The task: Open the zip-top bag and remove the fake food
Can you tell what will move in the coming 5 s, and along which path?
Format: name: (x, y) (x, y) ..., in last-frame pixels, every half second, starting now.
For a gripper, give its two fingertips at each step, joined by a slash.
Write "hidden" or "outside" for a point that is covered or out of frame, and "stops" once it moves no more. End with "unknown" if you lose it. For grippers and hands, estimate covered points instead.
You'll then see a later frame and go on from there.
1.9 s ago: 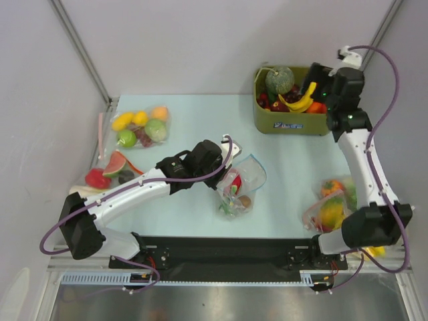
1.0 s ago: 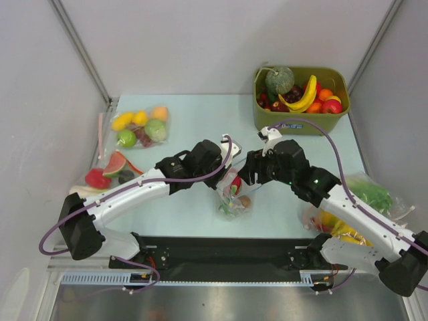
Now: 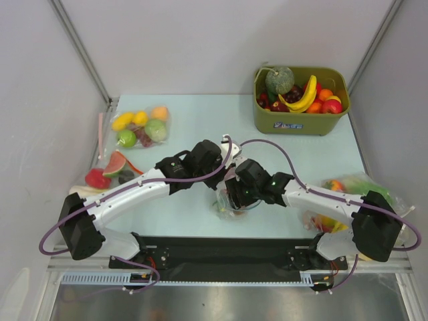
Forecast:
brown kiwi: (239, 209) hidden hidden hidden hidden hidden hidden hidden (326, 83) stops
robot's right gripper: (230, 204)/(242, 199) (227, 213)/(240, 207) (228, 208)/(239, 204) (231, 197)/(243, 193) (250, 174)/(262, 172) (309, 100)/(321, 104) (320, 73)/(330, 77) (320, 80)/(334, 87) (318, 91)/(336, 98) (273, 122)/(292, 122) (232, 175)/(245, 171)

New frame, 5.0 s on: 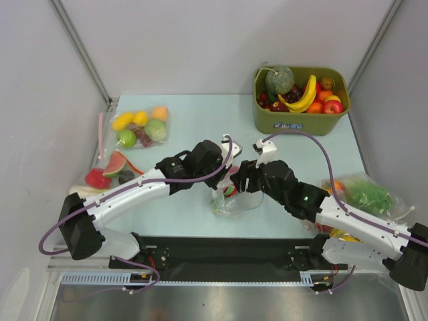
clear zip-top bag with blue seal: (235, 192) (233, 194) (229, 196) (227, 197) (227, 196) (231, 194) (235, 191) (237, 193) (239, 198) (247, 198) (253, 190)
red dragon fruit with green leaves: (231, 184) (231, 183) (232, 184) (233, 185) (232, 186) (232, 185) (232, 183) (236, 186) (242, 189) (249, 189) (252, 184)
robot's left gripper: (223, 178)/(223, 178) (222, 177)/(222, 177) (222, 176)/(222, 176) (222, 176)/(222, 176) (223, 177)/(223, 177) (226, 179)/(226, 179) (224, 182)/(224, 182) (227, 182)/(227, 182) (225, 181)/(225, 181) (230, 184)/(230, 184) (238, 187)/(238, 187)
robot's right gripper: (231, 177)/(244, 173) (224, 192)/(236, 188) (221, 196)/(235, 191) (216, 200)/(229, 194) (224, 197)/(238, 194) (231, 189)/(246, 188) (225, 192)/(241, 191) (229, 190)/(232, 190) (241, 185)/(245, 185) (252, 181)/(256, 181) (249, 174)/(252, 174)

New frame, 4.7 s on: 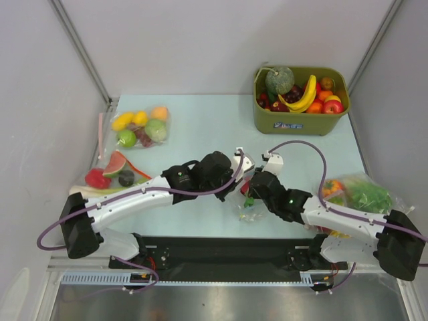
clear zip-top bag with blue seal: (250, 196) (255, 186) (257, 184) (256, 193) (255, 196) (253, 193) (251, 190) (248, 186) (243, 182) (237, 177) (237, 177)
red dragon fruit with green leaves: (251, 188) (253, 182) (253, 181) (250, 189) (249, 193) (251, 193) (249, 190) (258, 169) (280, 135) (302, 100) (305, 89)
robot's left gripper: (234, 189)/(234, 189) (237, 186)/(237, 186) (233, 189)/(233, 189) (231, 178)/(241, 190) (238, 181)/(239, 183) (232, 172)/(232, 172) (234, 175)/(234, 175) (227, 169)/(227, 169) (219, 163)/(219, 163) stops
robot's right gripper: (250, 182)/(254, 182) (250, 172)/(254, 172) (251, 173)/(254, 173) (248, 182)/(250, 182) (247, 186)/(249, 186) (252, 190)/(254, 189) (248, 187)/(250, 186) (249, 175)/(250, 174) (283, 117)/(284, 117) (307, 92)/(307, 92) (309, 53)/(309, 53)

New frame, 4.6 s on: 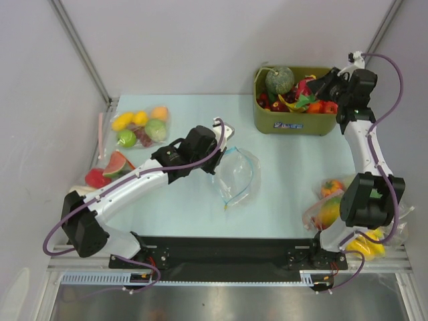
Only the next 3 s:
robot's left gripper: (218, 162)/(218, 162) (220, 166)/(220, 166) (221, 167)/(221, 167) (222, 168)/(222, 168) (222, 168)/(222, 168) (213, 159)/(224, 167) (179, 135)/(202, 145)
robot's right gripper: (309, 83)/(309, 83) (307, 50)/(307, 50) (308, 72)/(308, 72) (301, 81)/(301, 81) (295, 71)/(310, 77) (317, 70)/(341, 73) (304, 127)/(329, 130)

